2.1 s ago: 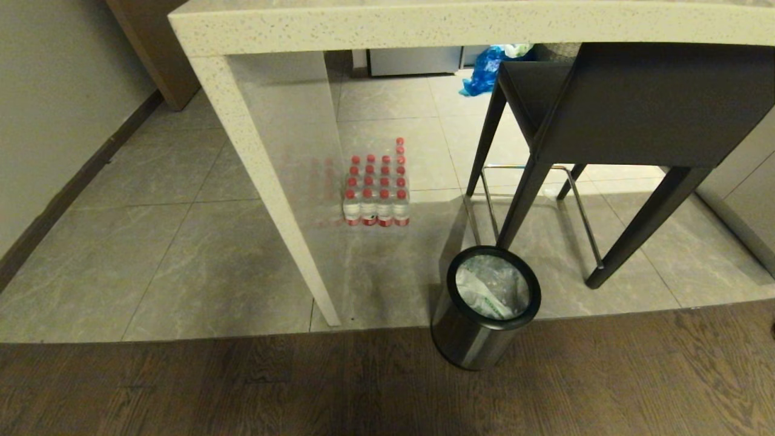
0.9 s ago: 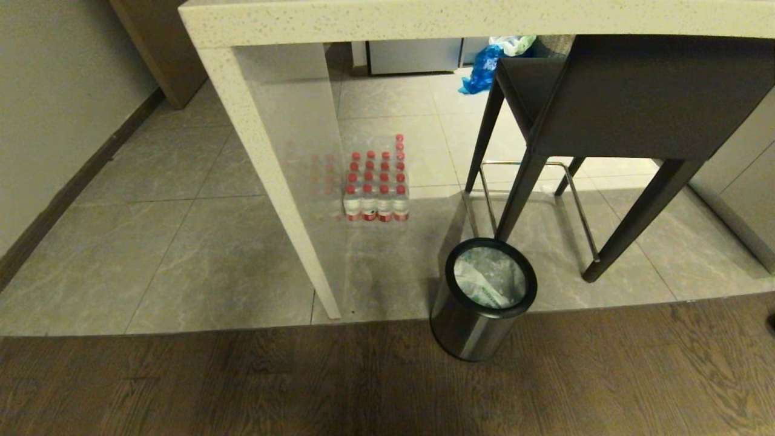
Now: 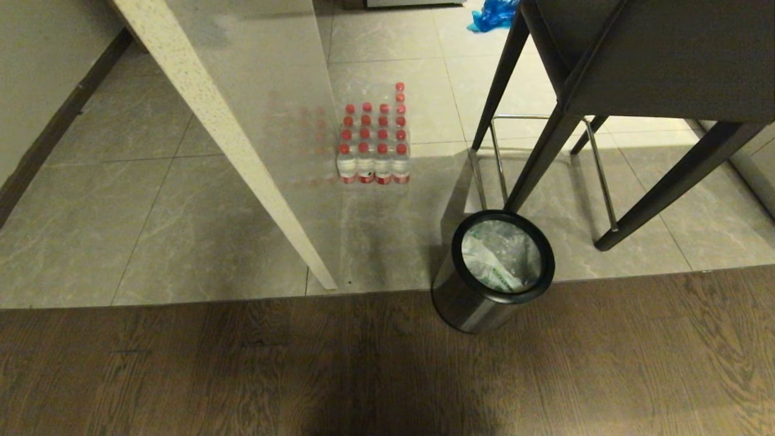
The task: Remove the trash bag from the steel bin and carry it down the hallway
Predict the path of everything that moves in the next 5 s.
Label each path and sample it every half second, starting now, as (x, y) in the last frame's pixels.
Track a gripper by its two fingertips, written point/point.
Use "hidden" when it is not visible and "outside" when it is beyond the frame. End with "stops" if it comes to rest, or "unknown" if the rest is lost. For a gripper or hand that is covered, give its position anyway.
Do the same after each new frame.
steel bin outer shell with black rim: (493, 271) (496, 263) (496, 263) (496, 263) (496, 263) (500, 260) (509, 255) (521, 246) (555, 240) (608, 259) (668, 295)
steel inner bin with black base: (488, 277) (490, 269) (490, 269) (490, 269) (490, 269) (493, 267) (497, 264) (498, 264) (490, 269) stops
white plastic trash bag with green print: (498, 260) (501, 253) (501, 253) (501, 253) (501, 253) (504, 252) (510, 248) (512, 248) (503, 259) (497, 266) (496, 267)
robot's right gripper: outside outside outside (589, 257)/(612, 266) (554, 269)/(595, 267) (538, 255)/(580, 255) (548, 242)/(559, 242) (560, 232)/(572, 231) (600, 219)/(614, 218) (695, 225)/(712, 222) outside

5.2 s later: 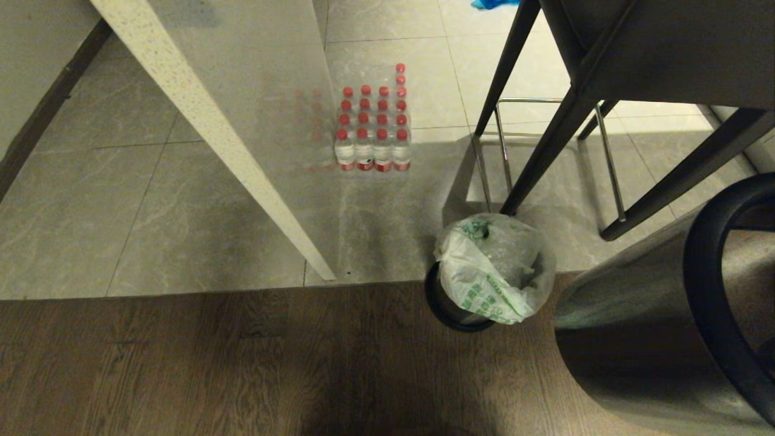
steel bin outer shell with black rim: (693, 309) (696, 287) (691, 272) (667, 273) (662, 279) stops
robot's right gripper: outside outside (772, 253)/outside (728, 267)/(741, 274) (718, 273)/(749, 286) (756, 265)/outside (697, 277)/(698, 278) (610, 264)/(611, 265) (546, 249)/(563, 251) (532, 241)/(565, 244) (535, 241)/(559, 243)

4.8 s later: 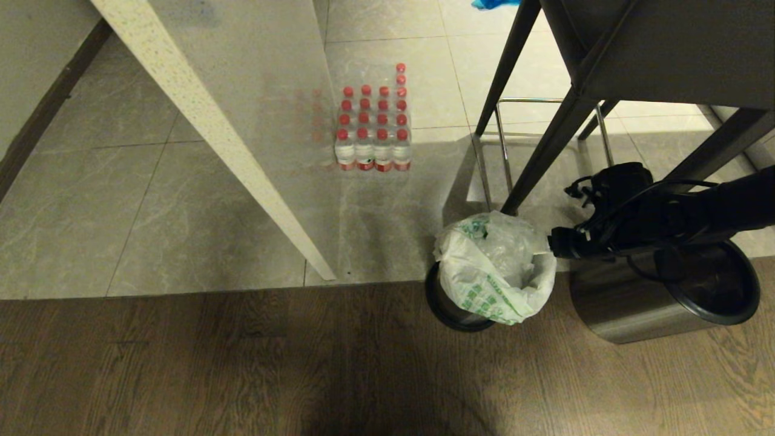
robot's right gripper: (531, 245)/(567, 248) (549, 244)/(550, 244) (558, 241)/(559, 241) (545, 238)/(547, 237) (537, 240)/(538, 240) (542, 241)/(572, 236) (543, 226)/(568, 226) (538, 229)/(539, 229) (516, 232)/(517, 232) (503, 247)/(504, 247) (491, 245)/(491, 245)

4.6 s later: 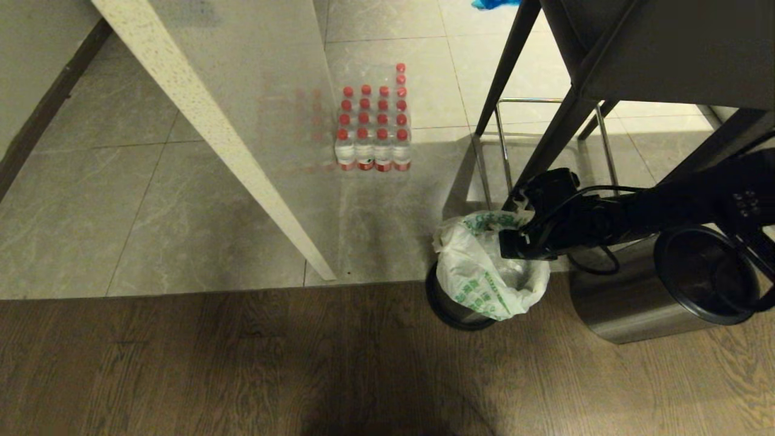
robot's right gripper: (500, 246)/(501, 246) (490, 246)/(491, 246) (507, 232)/(508, 232) (550, 254)/(551, 253) (547, 253)/(548, 253) (540, 261)/(558, 259) (518, 270)/(554, 264) (493, 270)/(533, 262) (473, 271)/(514, 265) (462, 268)/(499, 265) (483, 269)/(484, 269)

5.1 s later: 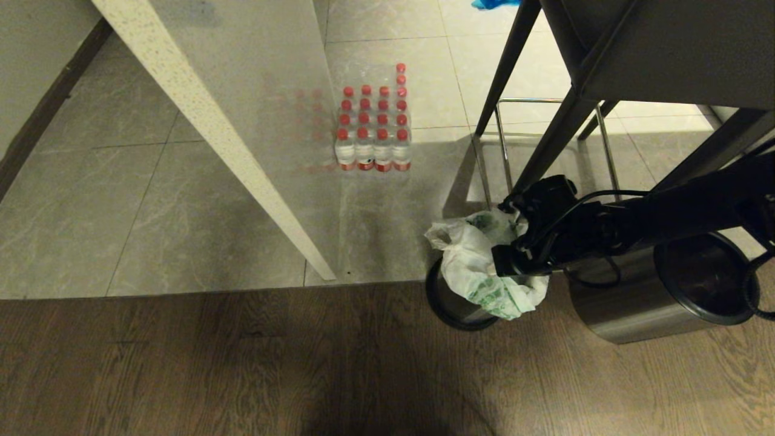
white plastic trash bag with green print: (490, 264) (501, 257) (500, 258) (497, 260) (494, 260) (496, 258) (498, 258) (500, 257) (501, 257) (505, 255) (517, 242)
robot's right gripper: (489, 265)/(490, 265) (527, 255)/(528, 255) (529, 256)/(536, 255) (514, 256)/(544, 250) (502, 253)/(540, 245) (499, 255)/(537, 242) (494, 256)/(532, 243) (491, 261)/(529, 248) (502, 259)/(521, 253) (515, 252)/(516, 251) (540, 234)/(541, 234)

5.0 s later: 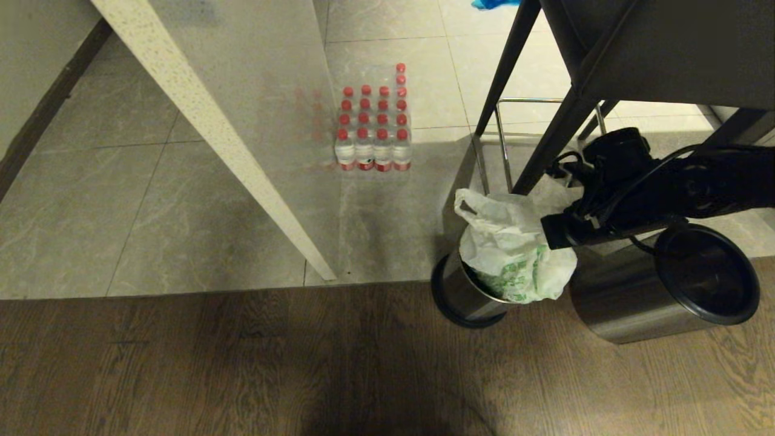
steel bin outer shell with black rim: (664, 283) (664, 283) (664, 283) (664, 283) (664, 283) (664, 283) (664, 283) (661, 286) (657, 290) (646, 305) (637, 319)
steel inner bin with black base: (492, 269) (492, 269) (492, 269) (492, 269) (492, 269) (492, 269) (492, 269) (490, 272) (488, 277) (483, 292) (480, 306)
white plastic trash bag with green print: (517, 242) (550, 225) (589, 217) (670, 311) (680, 379) (701, 385) (702, 396) (693, 403) (685, 410) (687, 415) (687, 423)
robot's right gripper: (540, 234)/(541, 234) (564, 200)/(565, 200) (622, 190)/(624, 189) (732, 292)/(734, 292) outside outside stops

